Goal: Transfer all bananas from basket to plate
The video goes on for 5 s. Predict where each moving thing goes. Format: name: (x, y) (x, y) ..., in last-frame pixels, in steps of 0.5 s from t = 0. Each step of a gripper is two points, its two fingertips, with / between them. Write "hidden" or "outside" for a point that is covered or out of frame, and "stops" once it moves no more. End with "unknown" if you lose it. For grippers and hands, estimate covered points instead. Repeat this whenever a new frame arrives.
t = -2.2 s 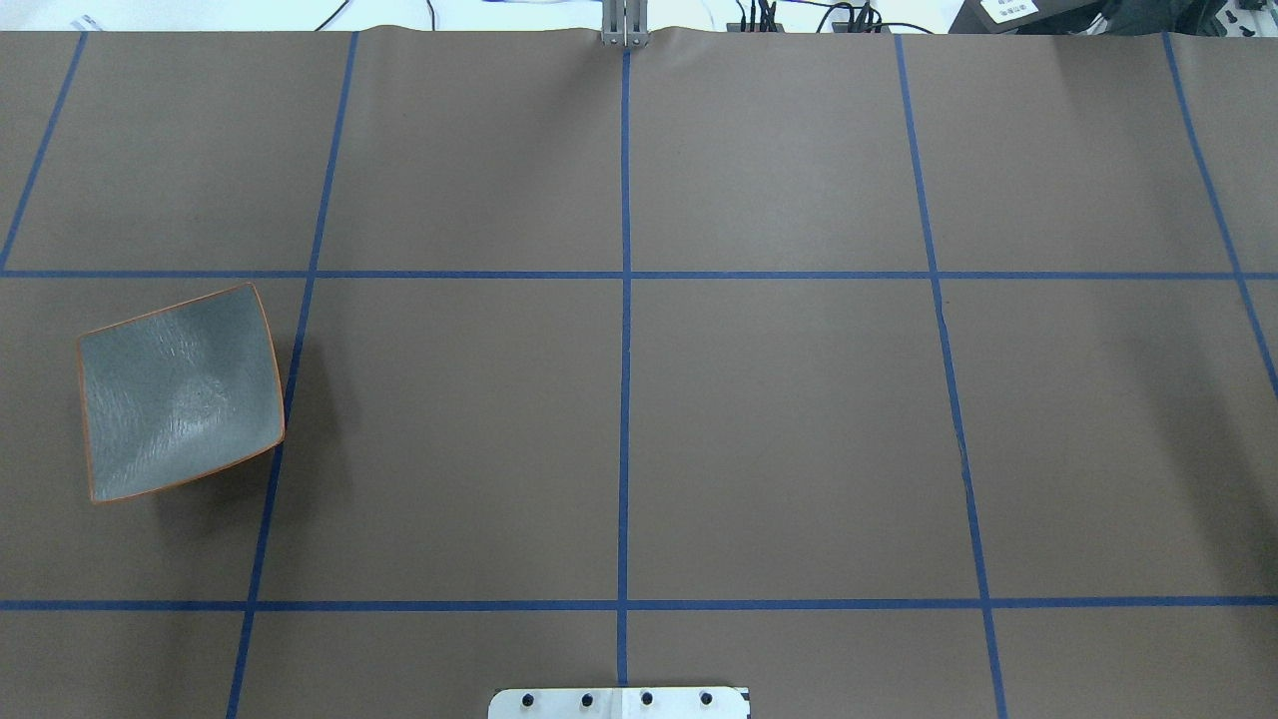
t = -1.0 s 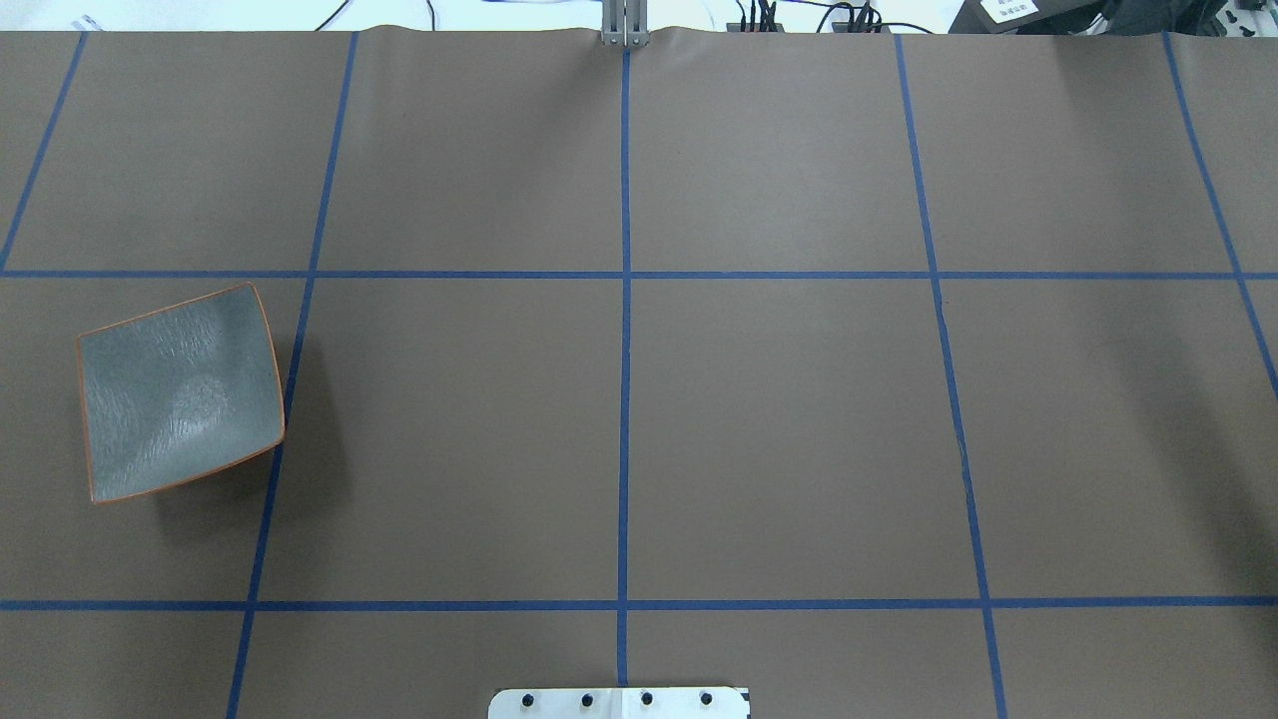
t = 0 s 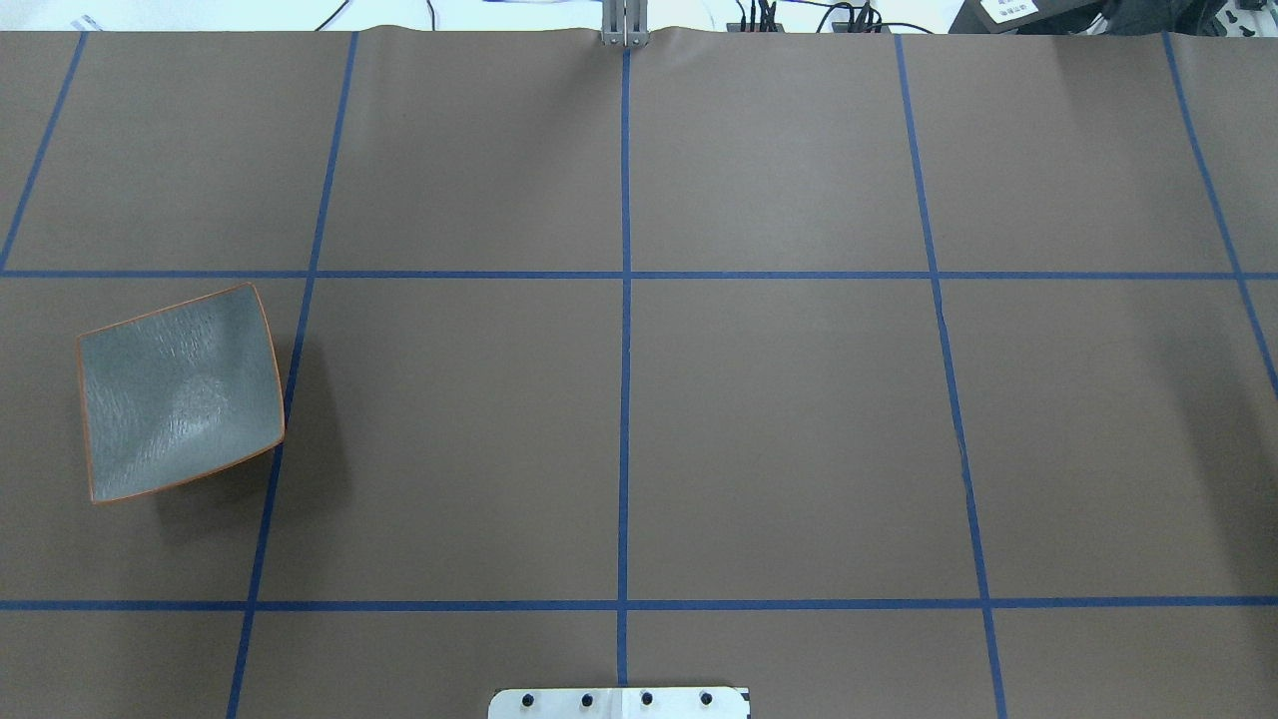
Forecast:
yellow banana: hidden hidden hidden hidden hidden hidden hidden hidden (1102, 143) (880, 170) (693, 217)
robot's right gripper: outside outside outside outside outside outside outside outside (1071, 104)/(1104, 102) (853, 119)/(889, 129) (683, 156)/(719, 175)

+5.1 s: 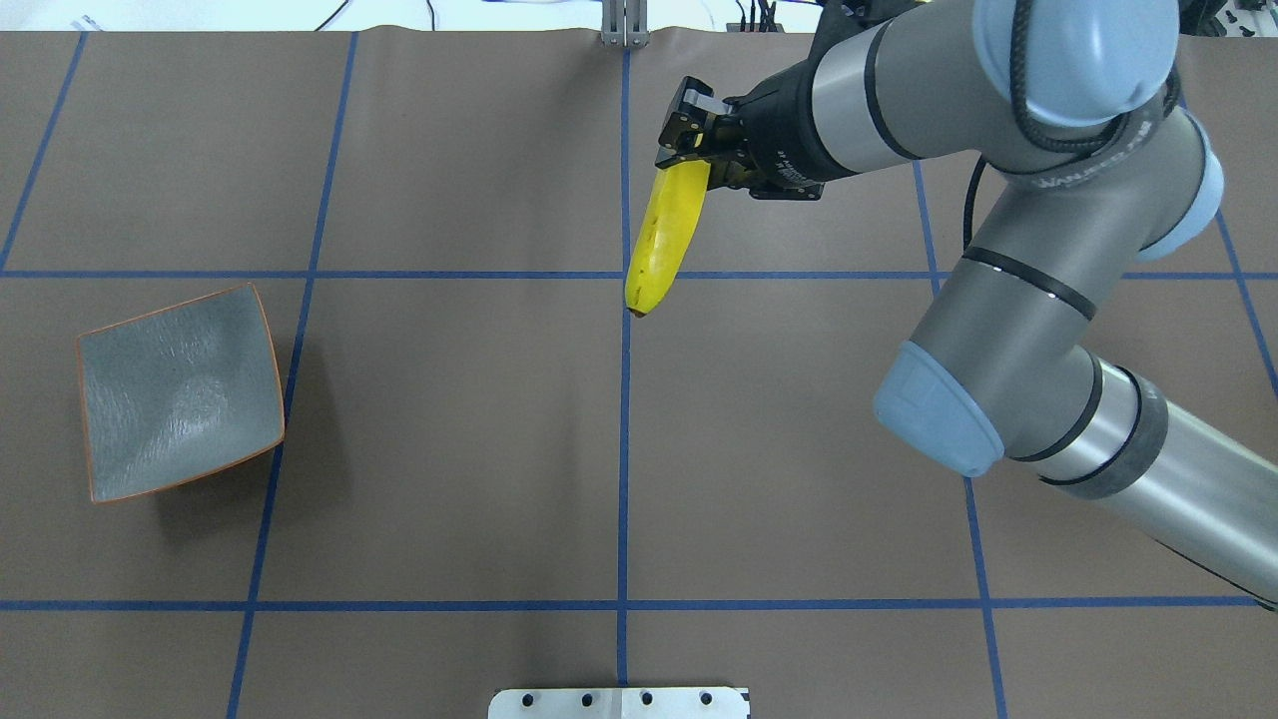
yellow banana: (667, 224) (634, 228) (599, 234) (551, 257) (519, 272) (508, 279) (503, 282) (499, 284) (416, 303) (275, 340) (197, 375)
robot's left gripper: outside (121, 135)/(171, 110) (307, 186)/(362, 173) (399, 237)/(454, 235) (436, 283)/(490, 289) (460, 312)/(511, 324) (495, 327)/(517, 333) (497, 328)/(517, 334) (436, 348)/(455, 353) (271, 391)/(290, 391) (193, 427)/(217, 425)
robot's right gripper: (666, 160)/(701, 179) (609, 165)/(646, 186) (588, 163)/(626, 185) (538, 186)/(578, 207) (506, 194)/(549, 215) (495, 198)/(539, 219) (485, 206)/(529, 227) (473, 201)/(539, 230) (509, 183)/(605, 223) (701, 179)/(783, 201) (886, 182)/(965, 184)

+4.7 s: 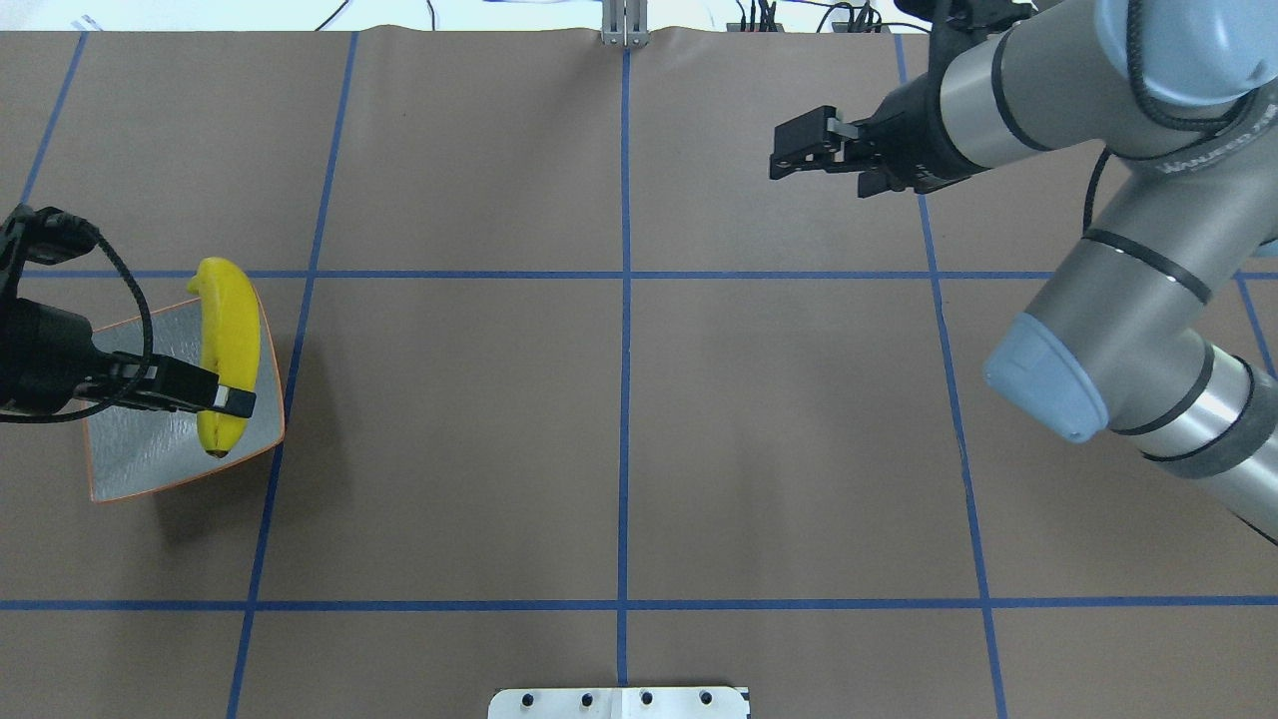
yellow banana: (228, 354) (182, 384) (174, 394) (197, 388) (185, 383) stops
robot's left gripper: (236, 403)/(257, 403) (188, 435)/(213, 433) (178, 445)/(204, 445) (153, 432)/(195, 434) (102, 390)/(171, 392) (76, 358)/(141, 359) (81, 351)/(145, 352) stops
robot's right gripper: (768, 173)/(848, 190) (939, 185)/(1017, 181) (1125, 195)/(1198, 172) (1264, 213)/outside outside outside outside outside outside outside outside

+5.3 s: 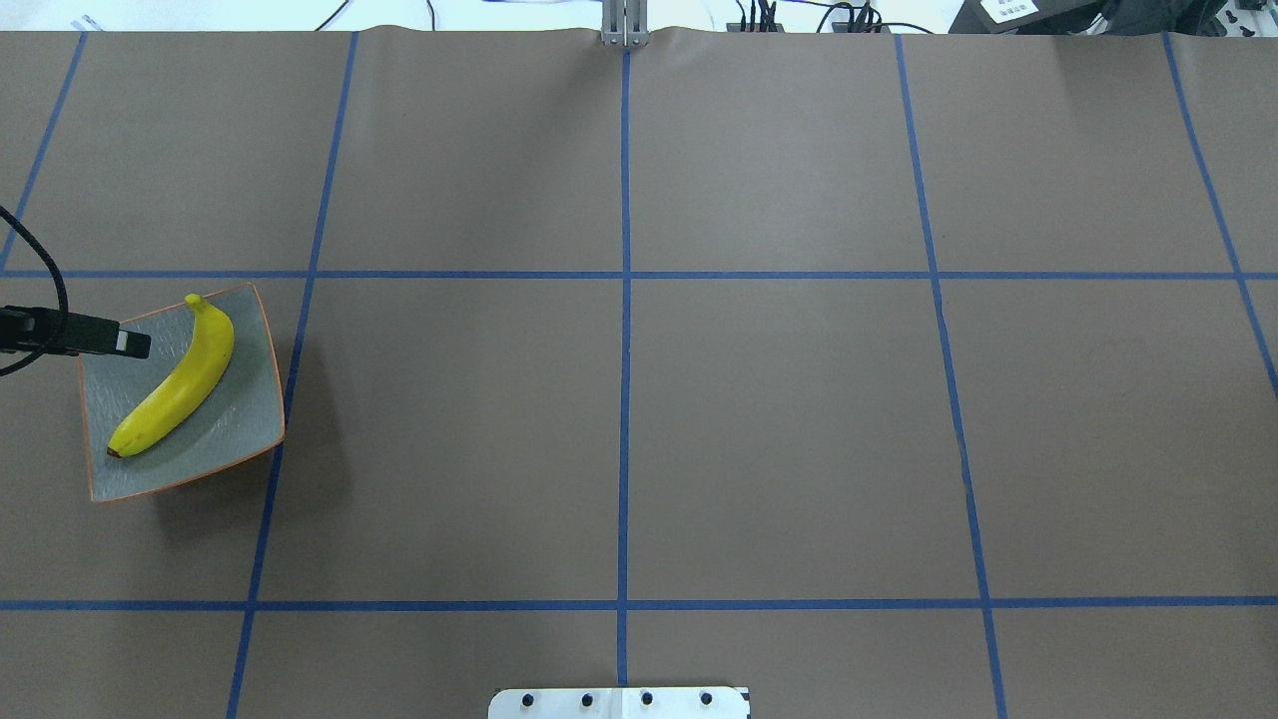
yellow banana: hidden hidden hidden hidden hidden (810, 142) (660, 203) (591, 243) (574, 256) (570, 260) (567, 279)
robot's left gripper: (82, 345)/(146, 348) (80, 347)/(144, 350) (81, 347)/(145, 349) (102, 333)/(165, 335) (211, 258)/(272, 242) (353, 203)/(413, 179) (443, 216)/(503, 199) (487, 256)/(544, 250) (521, 304)/(576, 306) (549, 326)/(596, 330) (570, 333)/(596, 335)
robot's right gripper: outside outside outside outside (1041, 90)/(1074, 94) (796, 111)/(829, 126) (646, 173)/(681, 192) (572, 215)/(611, 235) (559, 220)/(599, 240) (554, 223)/(594, 244) (545, 209)/(600, 236)

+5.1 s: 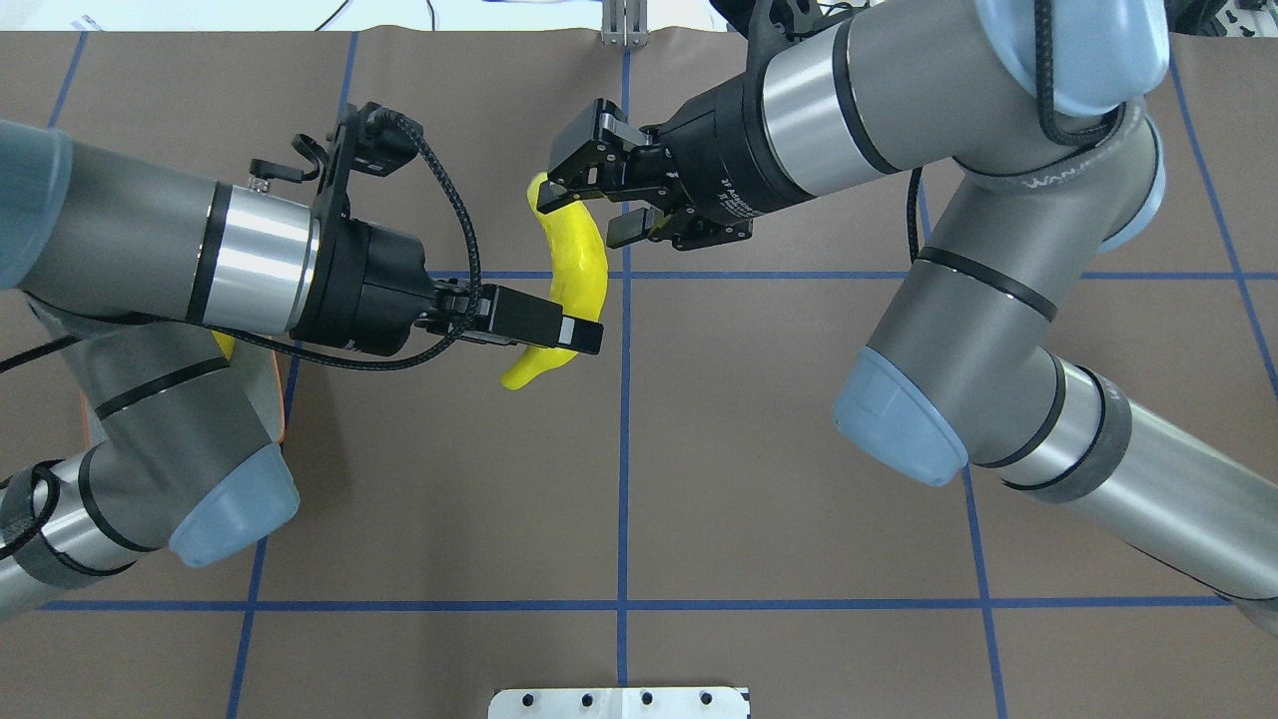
yellow banana: (567, 282) (494, 307) (394, 330) (257, 355) (211, 368) (208, 380) (210, 391) stops
robot's left gripper: (569, 333)/(595, 336) (523, 346)/(546, 348) (398, 361)/(419, 362) (253, 397)/(272, 410) (185, 423)/(200, 445) (174, 410)/(189, 434) (142, 383)/(176, 440) (72, 331)/(115, 383) (60, 300)/(111, 335) (66, 297)/(117, 327) (67, 295)/(119, 324)
robot's right gripper: (543, 203)/(605, 234) (604, 137)/(689, 190) (783, 118)/(857, 157) (940, 136)/(1016, 149) (1016, 134)/(1093, 138) (1032, 123)/(1109, 129) (1034, 119)/(1111, 126) (1103, 125)/(1179, 125) outside outside outside

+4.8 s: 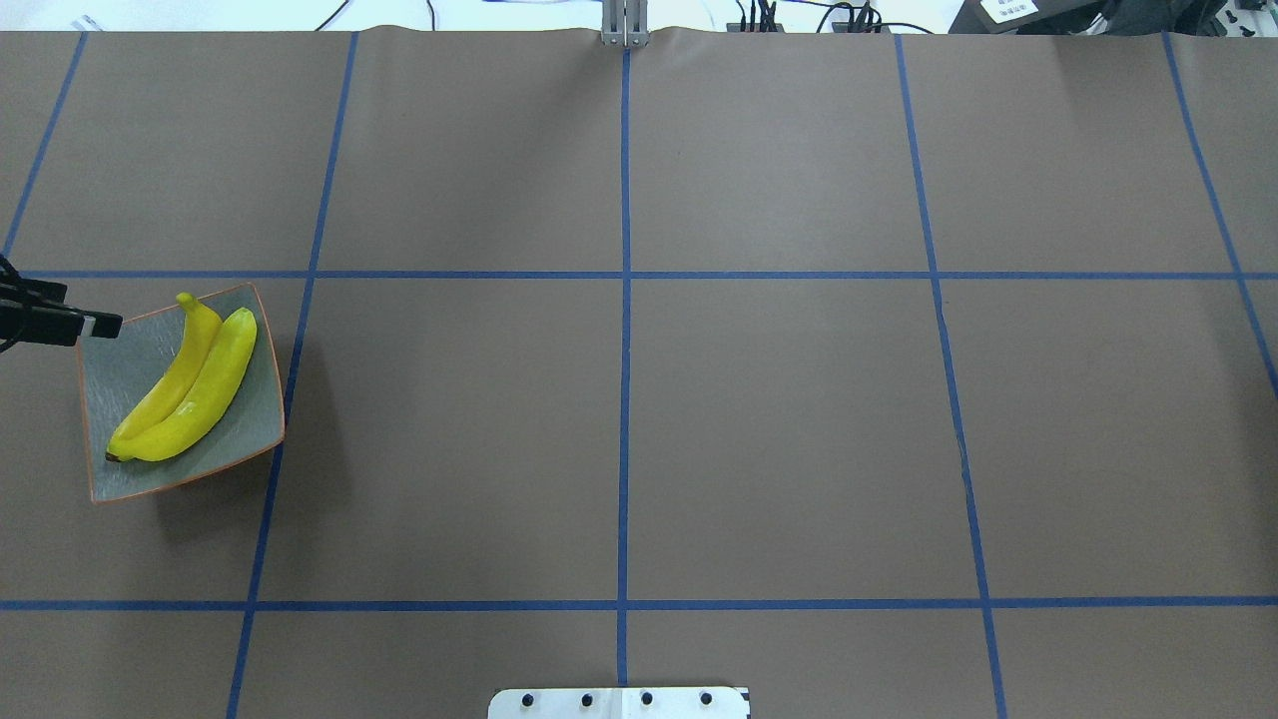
yellow banana: hidden hidden hidden hidden hidden hidden hidden (1259, 71) (1091, 135) (874, 168) (707, 212)
robot's left gripper: (66, 296)/(118, 326) (69, 293)/(120, 320) (69, 291)/(119, 319) (65, 294)/(115, 323) (64, 295)/(114, 323) (63, 297)/(114, 324) (65, 298)/(115, 323) (74, 293)/(125, 314) (142, 249)/(191, 256) (276, 199)/(323, 189) (391, 208)/(439, 192)
robot's right gripper: outside outside outside outside outside outside outside outside (1075, 84)/(1113, 86) (865, 101)/(899, 119) (686, 149)/(722, 171)

